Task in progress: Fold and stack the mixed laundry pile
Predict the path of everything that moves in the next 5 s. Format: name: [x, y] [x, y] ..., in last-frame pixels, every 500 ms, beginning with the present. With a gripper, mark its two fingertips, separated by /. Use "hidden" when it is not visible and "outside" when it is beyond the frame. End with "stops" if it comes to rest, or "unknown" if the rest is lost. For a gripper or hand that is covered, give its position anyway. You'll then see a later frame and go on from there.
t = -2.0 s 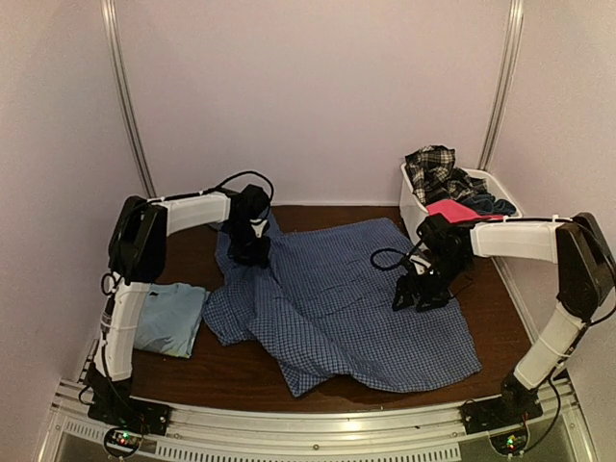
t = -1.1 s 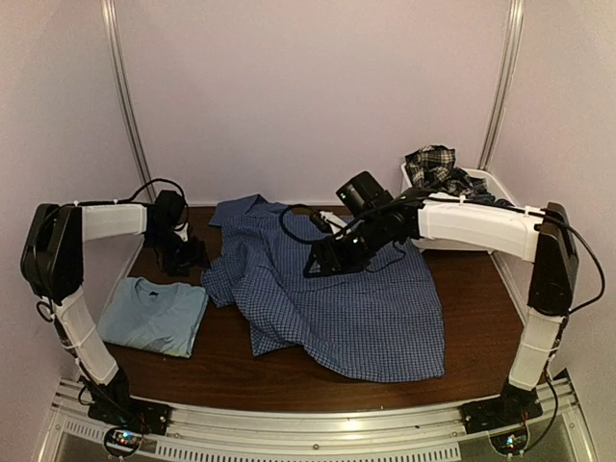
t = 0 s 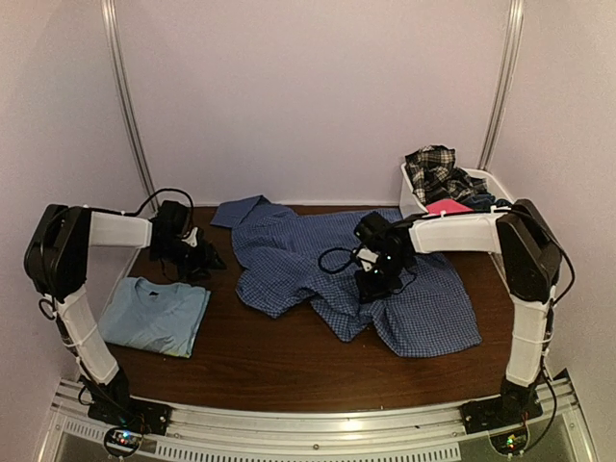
blue checked shirt: [350, 272] [357, 268] [357, 268] [357, 268] [358, 268] [360, 268] [361, 269] [363, 270] [363, 276] [357, 288] [355, 288]
robot's left gripper: [211, 276]/[226, 267] [203, 265]/[226, 255] [191, 256]/[217, 248] [182, 256]/[209, 249] [178, 249]/[204, 246] [201, 262]/[226, 279] [245, 252]/[266, 273] [267, 263]/[275, 276] [268, 280]/[268, 280] [271, 318]/[271, 318] [271, 328]/[271, 327]
robot's right gripper: [362, 301]/[369, 299] [295, 262]/[315, 248] [262, 319]/[276, 303] [281, 320]/[289, 307] [290, 314]/[291, 313] [289, 271]/[290, 271] [298, 284]/[298, 283] [299, 280]/[299, 280] [317, 285]/[317, 285] [323, 316]/[323, 316] [348, 302]/[360, 295]

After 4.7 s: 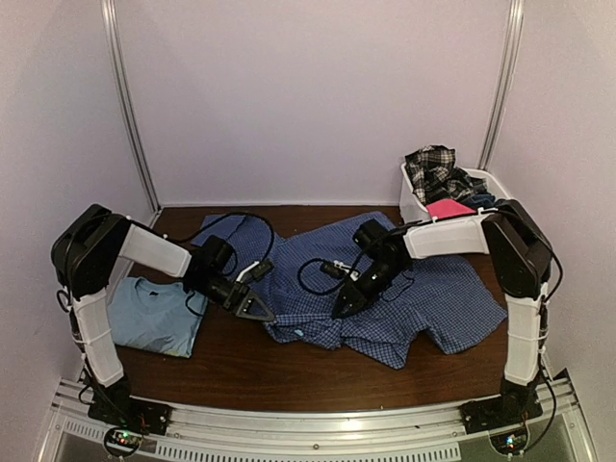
robot's left gripper: [273, 319]/[272, 318] [272, 326]/[272, 325] [271, 323]/[271, 323] [256, 305]/[259, 299] [224, 305]/[237, 308] [230, 290]/[246, 299] [240, 300]/[251, 310] [251, 303]/[255, 309] [257, 301]/[268, 317] [262, 304]/[265, 309] [252, 289]/[252, 289]
robot's right gripper: [335, 318]/[339, 317] [324, 303]/[337, 289] [327, 332]/[335, 317] [328, 335]/[329, 331] [314, 328]/[315, 327] [309, 327]/[310, 326] [308, 327]/[309, 327] [320, 332]/[321, 332] [317, 329]/[317, 329] [315, 329]/[316, 329] [323, 328]/[328, 325]

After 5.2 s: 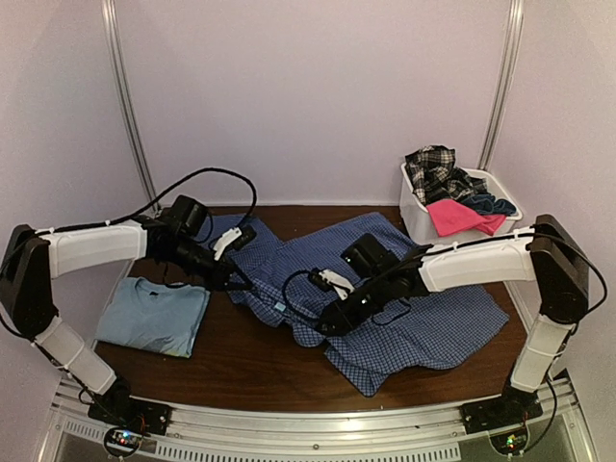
blue checked shirt: [355, 295] [353, 297] [352, 298] [333, 300] [321, 301] [322, 301] [325, 298] [328, 295] [322, 297] stops
robot's left gripper: [250, 286]/[250, 286] [228, 265]/[236, 275] [251, 286]/[259, 288] [255, 237]/[264, 237] [222, 231]/[234, 231] [210, 359]/[220, 359] [235, 347]/[246, 345] [191, 328]/[191, 328] [180, 351]/[186, 350] [214, 320]/[231, 319] [225, 309]/[241, 306]
robot's right gripper: [317, 333]/[328, 326] [364, 280]/[383, 274] [397, 323]/[413, 319] [317, 341]/[332, 339] [346, 302]/[362, 302] [365, 317]/[381, 316] [370, 313]/[385, 313] [384, 300]/[400, 302] [385, 293]/[402, 295] [403, 305]/[420, 307] [394, 316]/[410, 318]

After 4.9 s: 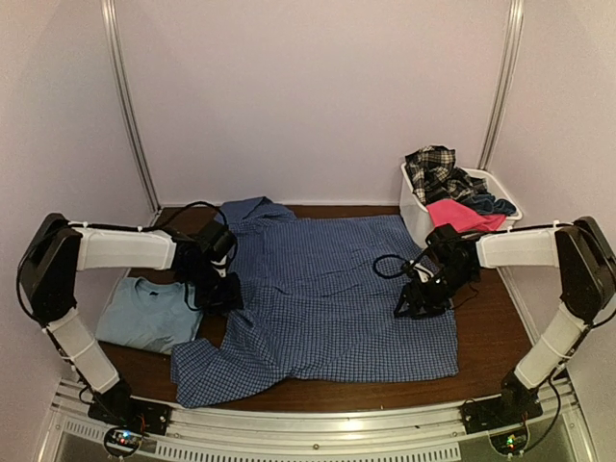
blue checked shirt: [321, 299] [312, 287] [308, 274] [308, 274] [308, 274] [308, 274] [306, 274] [306, 280] stops
robot's left gripper: [225, 309]/[242, 306] [222, 278]/[235, 274] [213, 248]/[230, 244] [212, 334]/[230, 331] [209, 346]/[224, 340] [220, 340]/[224, 339] [202, 328]/[202, 328] [194, 328]/[201, 325] [203, 353]/[223, 350] [207, 387]/[228, 393] [207, 395]/[229, 405]
robot's right gripper: [395, 315]/[412, 317] [382, 289]/[398, 292] [394, 250]/[411, 255] [426, 313]/[443, 319] [427, 322]/[439, 328] [429, 321]/[431, 321] [439, 305]/[440, 305] [441, 315]/[441, 316] [436, 314]/[436, 314] [434, 308]/[435, 308] [434, 308]/[435, 308]

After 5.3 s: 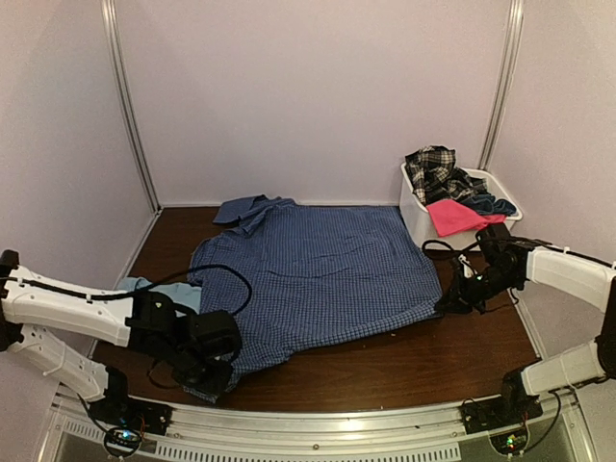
blue checked shirt: [307, 283] [309, 270] [310, 265] stops
robot's left gripper: [221, 389]/[221, 389] [205, 309]/[205, 309] [202, 266]/[203, 266] [216, 259]/[217, 259] [231, 258]/[232, 258] [236, 258]/[237, 258] [235, 282]/[238, 282] [223, 276]/[224, 276] [231, 256]/[235, 256] [211, 255]/[227, 256] [228, 310]/[241, 311]
robot's right gripper: [436, 308]/[436, 308] [441, 310]/[441, 310] [430, 273]/[430, 274] [419, 262]/[420, 263] [419, 273]/[420, 273] [420, 275]/[420, 275] [418, 290]/[419, 290] [420, 308]/[420, 308] [422, 296]/[422, 296] [422, 264]/[436, 268] [397, 313]/[407, 315]

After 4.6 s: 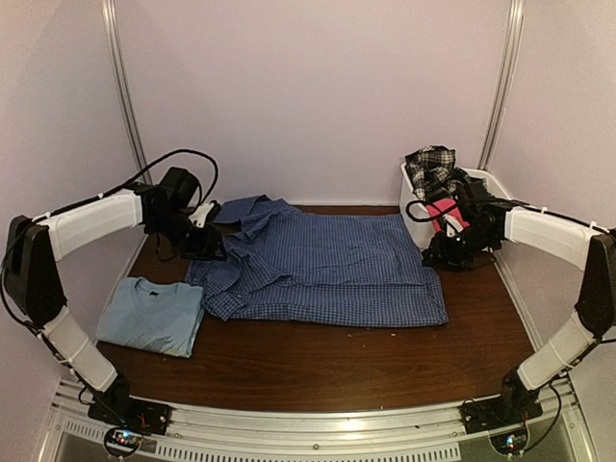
robot's left gripper: [212, 260]/[228, 260] [224, 316]/[237, 317] [208, 289]/[227, 290] [204, 308]/[218, 308] [215, 288]/[215, 288] [203, 301]/[213, 303] [214, 297]/[214, 297] [263, 224]/[264, 224] [306, 209]/[306, 209] [301, 216]/[302, 216] [296, 207]/[297, 207]
robot's right gripper: [421, 265]/[434, 269] [398, 314]/[408, 316] [407, 317]/[418, 320] [397, 299]/[409, 302] [393, 289]/[404, 292] [391, 288]/[401, 291] [390, 288]/[401, 291] [385, 278]/[395, 281] [356, 235]/[367, 241] [331, 207]/[340, 225] [312, 207]/[315, 239]

